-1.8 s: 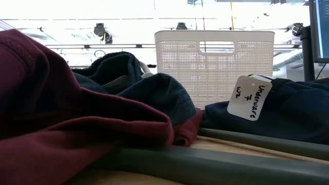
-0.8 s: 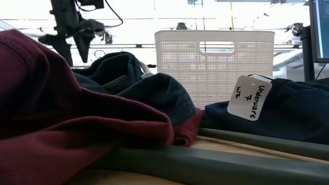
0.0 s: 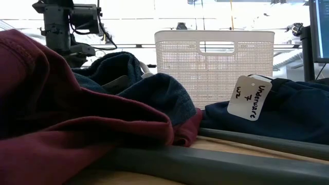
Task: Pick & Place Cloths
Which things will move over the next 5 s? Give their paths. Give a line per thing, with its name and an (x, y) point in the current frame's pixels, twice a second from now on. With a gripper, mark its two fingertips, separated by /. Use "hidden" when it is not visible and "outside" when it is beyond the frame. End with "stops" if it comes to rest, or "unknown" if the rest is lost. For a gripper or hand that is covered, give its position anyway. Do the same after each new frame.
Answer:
robot's left gripper: (55, 89)/(73, 86) (48, 98)/(68, 97) (44, 109)/(65, 109) (49, 117)/(68, 117) (55, 119)/(60, 119) (61, 100)/(62, 100) (71, 54)/(71, 54) (94, 9)/(94, 9) outside outside outside

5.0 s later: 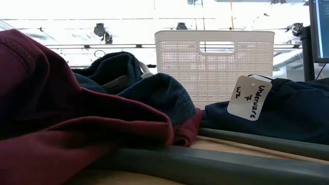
robot's left gripper: outside outside outside outside outside outside outside (95, 3)/outside (112, 27)/(112, 11) (92, 49)/(88, 39) (79, 61)/(75, 57)

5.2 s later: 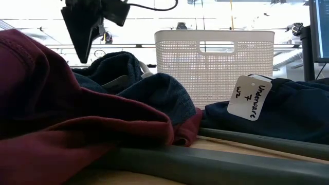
blue-grey cloth: hidden hidden hidden hidden hidden hidden hidden hidden hidden (77, 76) (75, 52)
robot's left gripper: (81, 64)/(78, 60) (69, 75)/(68, 73) (68, 82)/(68, 81) (56, 94)/(52, 97) (53, 98)/(49, 103) (58, 102)/(54, 106) (46, 115)/(42, 122) (47, 121)/(46, 123) (56, 102)/(56, 102) (67, 67)/(67, 67) (90, 41)/(90, 41)

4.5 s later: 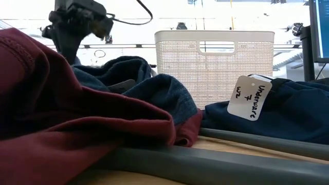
blue-grey cloth: (77, 76) (75, 52) (74, 28) (72, 5) hidden hidden hidden hidden hidden hidden hidden
robot's left gripper: (67, 67)/(67, 67) (90, 41)/(90, 41) outside outside outside outside outside outside outside outside outside

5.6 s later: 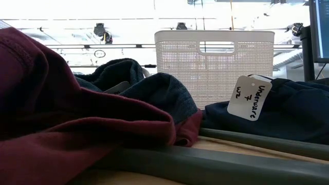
navy underwear with tag: (278, 110) (278, 110) (278, 110) (278, 110) (278, 110) (278, 111) (278, 108) (278, 100) (205, 32) hidden hidden
robot's left gripper: outside outside outside outside outside outside (75, 1)/outside (77, 4)/outside outside outside outside
robot's right gripper: outside outside (298, 23)/(286, 30) (304, 35)/(282, 50) (276, 68)/(267, 75) (275, 107)/(273, 108) (283, 124)/(283, 123) (287, 79)/(287, 80) outside outside outside

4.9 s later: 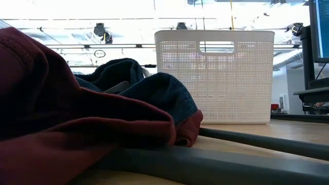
navy underwear with tag: hidden hidden (127, 25) (144, 23) (156, 23) (116, 30) (78, 12) (79, 16) (84, 24) (104, 51) (98, 66)
robot's left gripper: outside outside outside outside outside outside outside outside outside (117, 40)/(117, 40) (110, 67)/(110, 67)

